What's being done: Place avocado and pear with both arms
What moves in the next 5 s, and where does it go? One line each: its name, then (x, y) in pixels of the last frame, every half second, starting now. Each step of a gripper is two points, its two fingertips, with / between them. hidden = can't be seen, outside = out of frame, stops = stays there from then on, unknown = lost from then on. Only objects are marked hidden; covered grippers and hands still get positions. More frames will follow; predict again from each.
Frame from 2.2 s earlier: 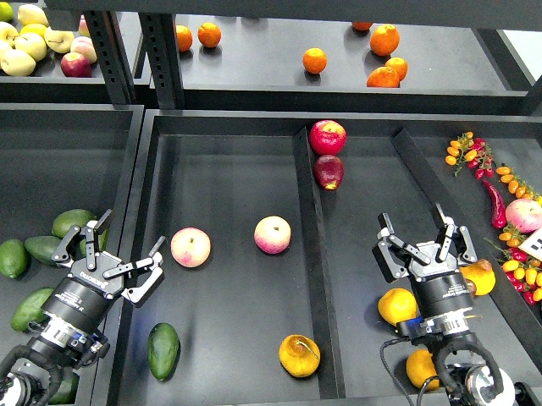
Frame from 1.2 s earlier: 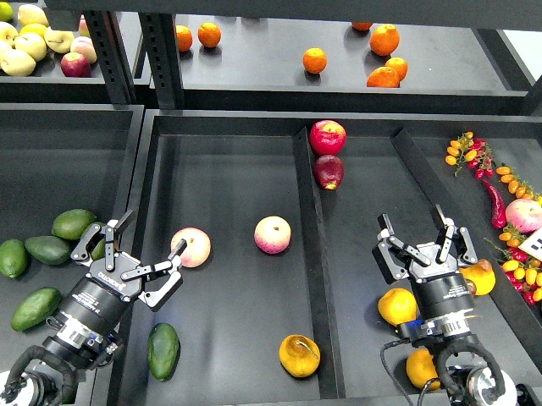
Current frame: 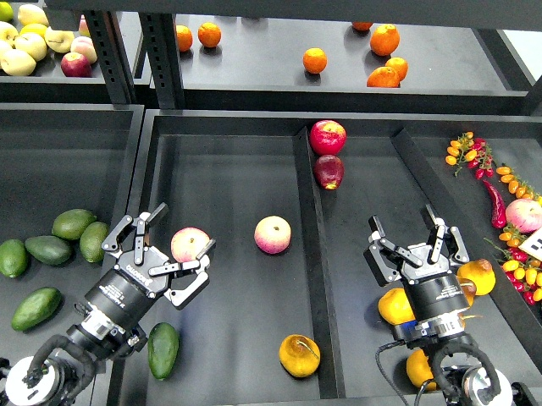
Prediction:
robot's left gripper: (189, 191)/(231, 229) (242, 179)/(261, 234) (223, 201)/(216, 253) (193, 257)/(156, 291) (189, 311)/(141, 324) (216, 364)/(166, 370) (219, 356)/(170, 360) (189, 332)/(141, 335) (175, 345)/(127, 350) (176, 346)/(129, 353) (176, 353)/(139, 357)
robot's right gripper: (421, 213)/(375, 220) (417, 214)/(372, 221) (430, 216)/(384, 221) (453, 210)/(406, 212) (455, 208)/(407, 211) (452, 181)/(405, 184) (454, 180)/(406, 183) stops

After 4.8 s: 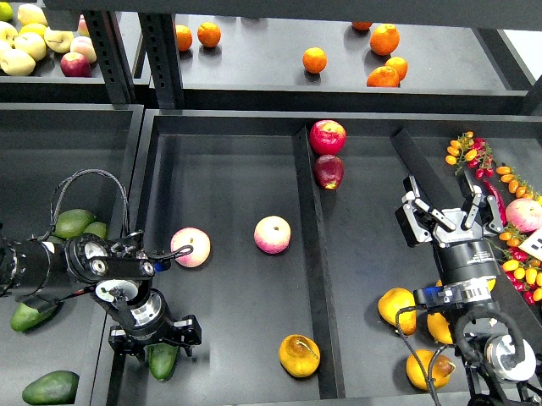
green avocado: (163, 351) (169, 357) (177, 350) (189, 281) (87, 233) (35, 262) (35, 306) (55, 309) (80, 306) stops
robot's left gripper: (178, 352)/(136, 357) (171, 357)/(150, 360) (177, 347)/(163, 350) (181, 254)/(167, 258) (87, 232)/(72, 238) (27, 280)/(10, 287) (36, 309)/(17, 316) (61, 313)/(33, 323) (65, 308)/(19, 324) (79, 237)/(38, 266) (72, 141)/(63, 191)
robot's right gripper: (457, 180)/(410, 181) (457, 180)/(409, 182) (456, 180)/(409, 182) (456, 180)/(410, 180) (455, 139)/(410, 138) (451, 134)/(406, 133) (452, 136)/(407, 134) (452, 137)/(407, 135) (450, 137)/(405, 136) (443, 150)/(399, 149) (418, 183)/(376, 187)

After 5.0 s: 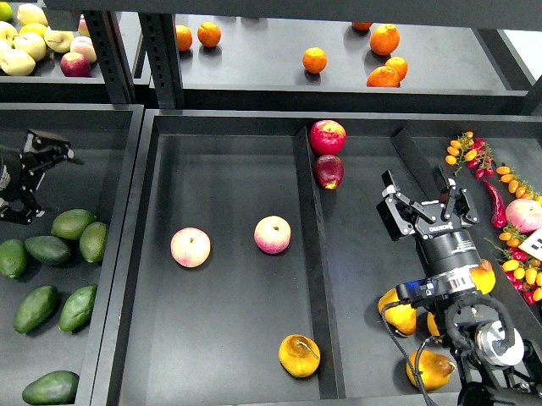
robot's left gripper: (72, 146)/(60, 195) (73, 132)/(98, 180) (100, 158)/(142, 192) (95, 192)/(142, 214) (96, 204)/(144, 225) (96, 204)/(143, 226) (101, 206)/(148, 228) stops
robot's right gripper: (420, 182)/(377, 186) (425, 210)/(384, 237) (433, 227)/(405, 270) (392, 232)/(387, 284) (339, 274)/(346, 323) (319, 302)/(331, 351) (312, 309)/(325, 356) (309, 318)/(324, 365) (304, 315)/(319, 361) (298, 316)/(311, 361) (297, 318)/(308, 357)

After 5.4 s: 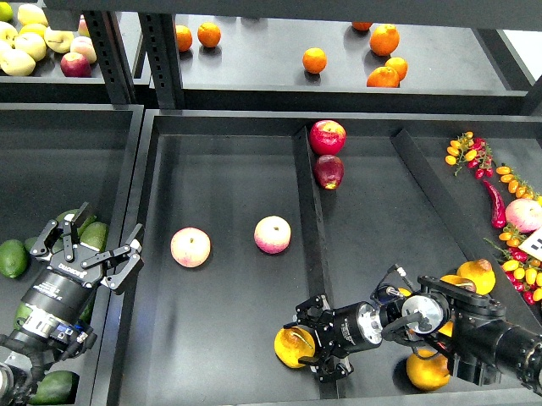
yellow pear: (295, 347) (293, 346) (289, 343) (287, 343) (289, 347) (292, 351) (292, 353) (293, 351) (294, 349) (293, 345) (294, 335)
robot's right gripper: (294, 321)/(302, 352) (289, 328)/(291, 340) (285, 315)/(286, 327) (286, 307)/(288, 333) (290, 305)/(294, 344) (300, 304)/(306, 349) (296, 318)/(303, 364) (285, 325)/(290, 364) (292, 326)/(297, 360) (290, 327)/(292, 349) (284, 304)/(285, 326)

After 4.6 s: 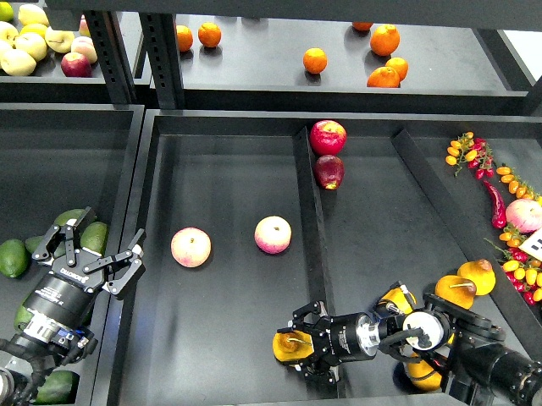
yellow pear: (293, 344) (294, 333) (293, 331) (293, 331) (293, 332) (292, 336) (287, 316) (305, 283) (355, 289) (376, 323) (377, 344)
robot's right gripper: (289, 325)/(291, 347) (284, 297)/(285, 319) (288, 292)/(289, 334) (295, 307)/(298, 350) (300, 314)/(303, 350) (300, 323)/(301, 345) (293, 305)/(292, 326) (317, 261)/(315, 282) (378, 258)/(375, 278) (387, 316)/(385, 337) (391, 333)/(389, 360)

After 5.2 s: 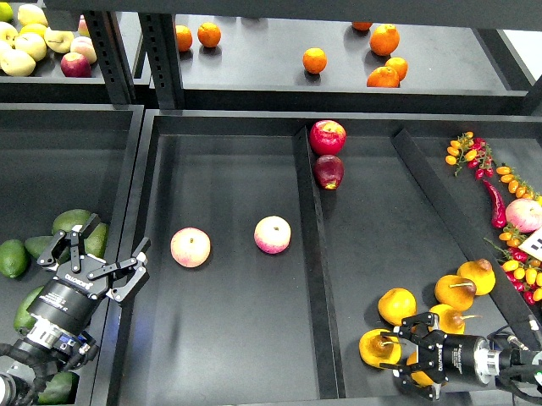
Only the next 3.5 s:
robot's left gripper: (110, 221)/(156, 244) (109, 220)/(155, 244) (107, 229)/(153, 252) (106, 230)/(151, 254) (108, 233)/(153, 259) (114, 234)/(158, 260) (113, 232)/(158, 258) (114, 221)/(160, 248)
robot's right gripper: (392, 329)/(390, 361) (403, 282)/(394, 323) (422, 175)/(391, 215) (412, 148)/(368, 171) (432, 161)/(388, 175) (408, 167)/(363, 175) (461, 202)/(412, 196) (414, 232)/(367, 232)

